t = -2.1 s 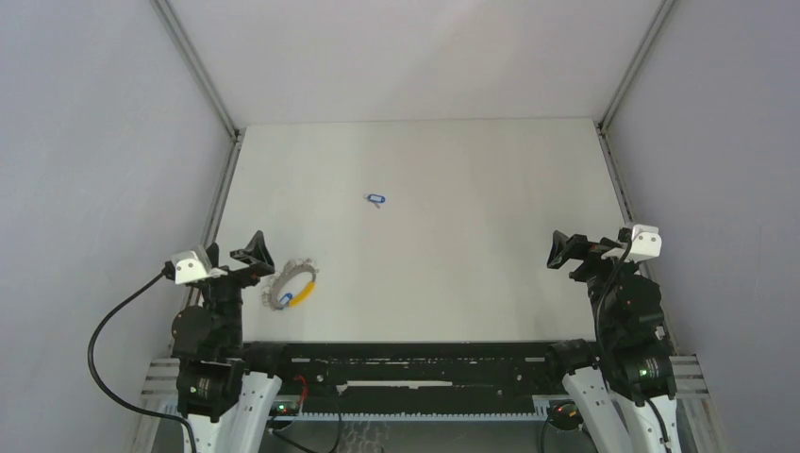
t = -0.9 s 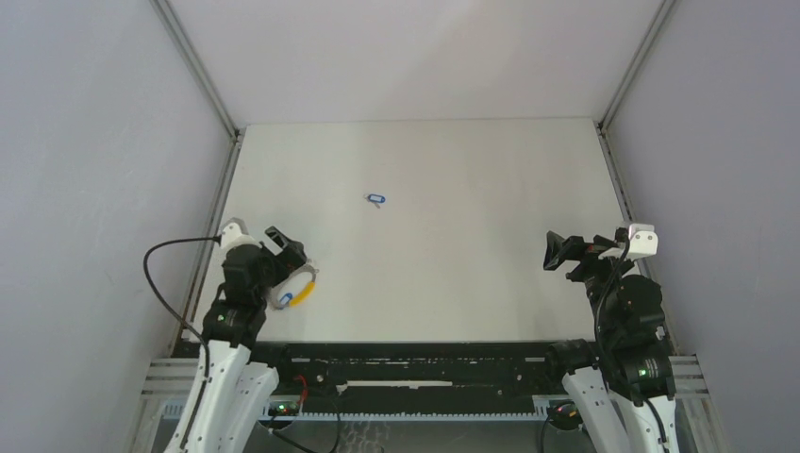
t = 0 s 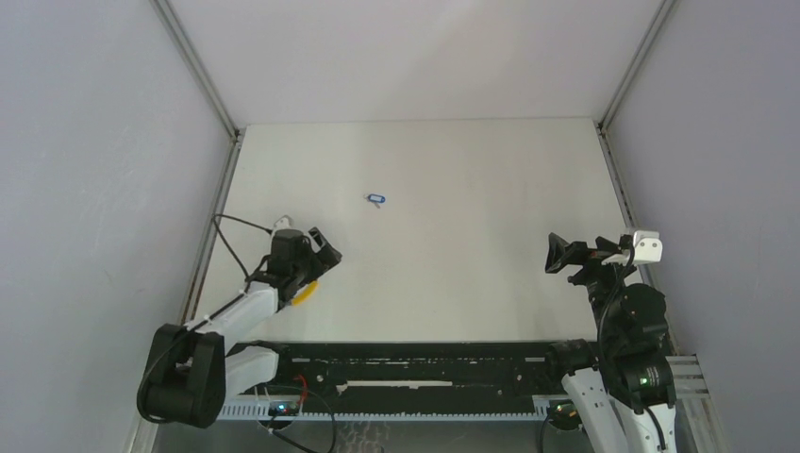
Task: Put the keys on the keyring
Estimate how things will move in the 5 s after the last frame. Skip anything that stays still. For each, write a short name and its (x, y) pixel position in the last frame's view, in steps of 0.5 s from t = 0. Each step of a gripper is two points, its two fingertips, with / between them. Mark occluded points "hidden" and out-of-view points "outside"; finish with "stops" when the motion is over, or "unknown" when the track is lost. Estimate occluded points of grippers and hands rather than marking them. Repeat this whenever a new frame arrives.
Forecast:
large metal keyring with yellow sleeve and blue tag: (295, 283) (347, 274) (399, 266) (421, 263) (421, 263) (421, 263) (421, 262) (419, 261) (423, 267) (426, 263) (424, 259)
robot's left gripper: (315, 272)/(339, 256) (399, 262)/(424, 257) (430, 259)/(456, 265) (373, 265)/(401, 266) (347, 268)/(374, 264) (338, 271)/(364, 264) (345, 274)/(369, 266) (358, 281)/(382, 275) (366, 281)/(386, 274) (386, 277)/(400, 272) (403, 268)/(409, 264)
robot's right gripper: (553, 233)/(598, 236) (554, 233)/(599, 237) (550, 234)/(594, 236) (500, 238)/(535, 229) (441, 251)/(465, 234) (406, 246)/(422, 231) (403, 248)/(409, 242) (406, 245)/(406, 244) (422, 246)/(422, 246) (428, 242)/(428, 241) (428, 242)/(429, 242)

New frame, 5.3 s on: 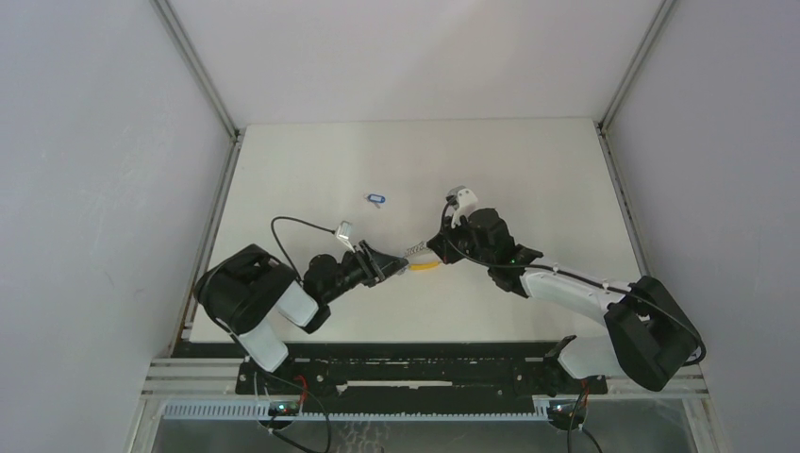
large metal keyring with yellow sleeve and blue tag: (422, 257) (422, 257) (421, 257) (411, 258) (399, 260) (398, 262) (401, 263) (401, 271) (401, 279) stops
robot's left gripper: (400, 262)/(407, 259) (396, 262)/(406, 262) (403, 260)/(407, 261) (402, 260)/(402, 260) (378, 258)/(378, 258) (376, 261)/(376, 261) (380, 263)/(380, 263) (371, 258)/(377, 256) (343, 240)/(362, 239) (351, 268)/(372, 267) (365, 289)/(379, 287)
robot's right gripper: (428, 243)/(428, 243) (426, 243)/(426, 242) (425, 244)/(425, 244) (426, 244)/(428, 243) (407, 270)/(423, 249) (388, 294)/(398, 270) (388, 284)/(394, 269) (394, 270)/(395, 266) (413, 249)/(414, 248) (406, 290)/(411, 277) (394, 292)/(399, 280)

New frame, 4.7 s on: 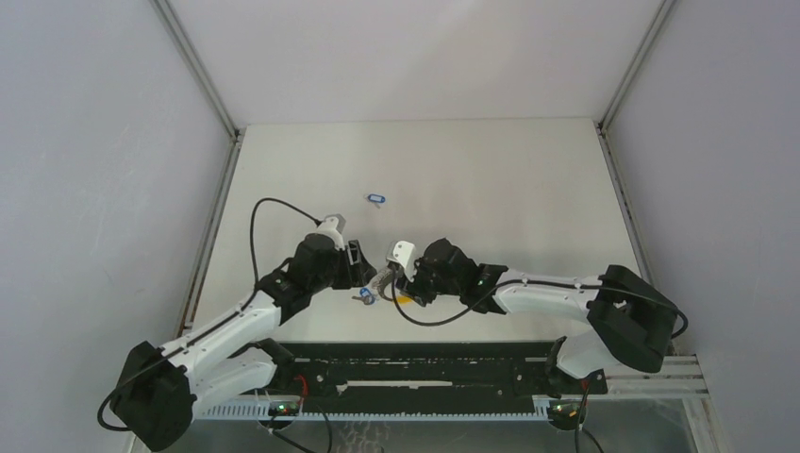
large metal keyring with yellow sleeve and blue tag: (401, 282) (401, 282) (405, 282) (405, 282) (406, 283) (406, 283) (409, 282) (410, 282) (410, 282) (410, 283) (418, 278)
robot's left gripper: (355, 272)/(374, 271) (372, 292)/(383, 290) (389, 291)/(400, 291) (377, 292)/(387, 291) (377, 297)/(388, 296) (379, 295)/(390, 294) (377, 293)/(387, 292) (372, 294)/(382, 293) stops
robot's right gripper: (401, 292)/(406, 279) (395, 291)/(399, 279) (404, 279)/(410, 268) (402, 282)/(408, 272) (393, 301)/(400, 292) (393, 300)/(400, 292) (389, 295)/(396, 289) (388, 291)/(391, 288) (388, 292)/(392, 290) (392, 292)/(392, 292) (403, 285)/(403, 284)

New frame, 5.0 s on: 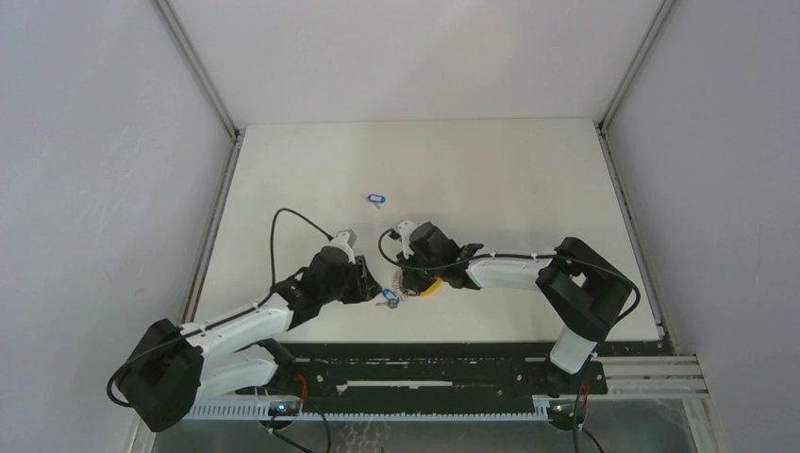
large metal keyring with yellow sleeve and blue tag: (419, 278) (420, 279) (420, 279) (420, 279) (421, 279) (424, 284) (424, 290) (424, 292) (424, 292) (421, 292) (417, 294)
robot's left gripper: (370, 289)/(380, 288) (364, 286)/(375, 284) (355, 288)/(366, 285) (355, 288)/(366, 285) (356, 287)/(366, 285) (368, 279)/(379, 281) (382, 261)/(395, 276) (391, 264)/(399, 283) (403, 276)/(407, 289) (409, 279)/(411, 291) (410, 285)/(411, 289)
robot's right gripper: (403, 285)/(404, 285) (408, 296)/(412, 289) (398, 290)/(400, 283) (403, 294)/(404, 290) (406, 290)/(406, 289) (410, 281)/(410, 280) (411, 286)/(411, 285) (415, 286)/(415, 286) (418, 277)/(418, 277) stops

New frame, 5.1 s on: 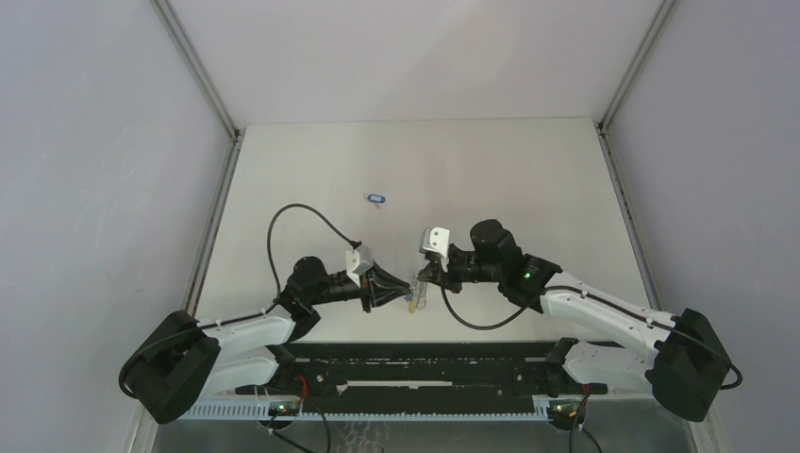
robot's right gripper: (418, 275)/(418, 275) (418, 275)/(418, 275) (418, 278)/(418, 277) (417, 279)/(417, 279) (416, 279)/(416, 279) (416, 278)/(416, 278) (421, 280)/(424, 265) (421, 296)/(421, 273) (420, 289)/(419, 276) (417, 284)/(416, 272) (412, 285)/(411, 275)

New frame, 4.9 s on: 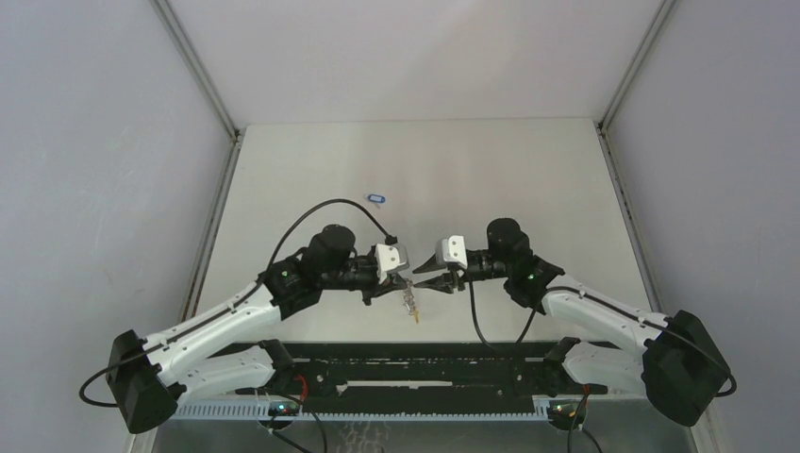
large metal keyring with yellow sleeve and blue tag: (410, 300) (408, 302) (408, 305) (404, 306) (409, 296) (415, 290) (423, 283) (431, 280) stops
robot's left gripper: (407, 285)/(407, 285) (406, 285)/(406, 285) (405, 288)/(405, 288) (405, 290)/(405, 290) (402, 271)/(405, 281) (396, 264)/(404, 279) (358, 225)/(377, 232) (348, 188)/(363, 188) (354, 188)/(369, 188) (360, 185)/(372, 182) (368, 190)/(378, 187)
robot's right gripper: (413, 284)/(412, 274) (410, 289)/(408, 279) (407, 290)/(406, 284) (405, 289)/(405, 288) (409, 281)/(409, 280) (417, 274)/(417, 273) (428, 267)/(428, 267) stops

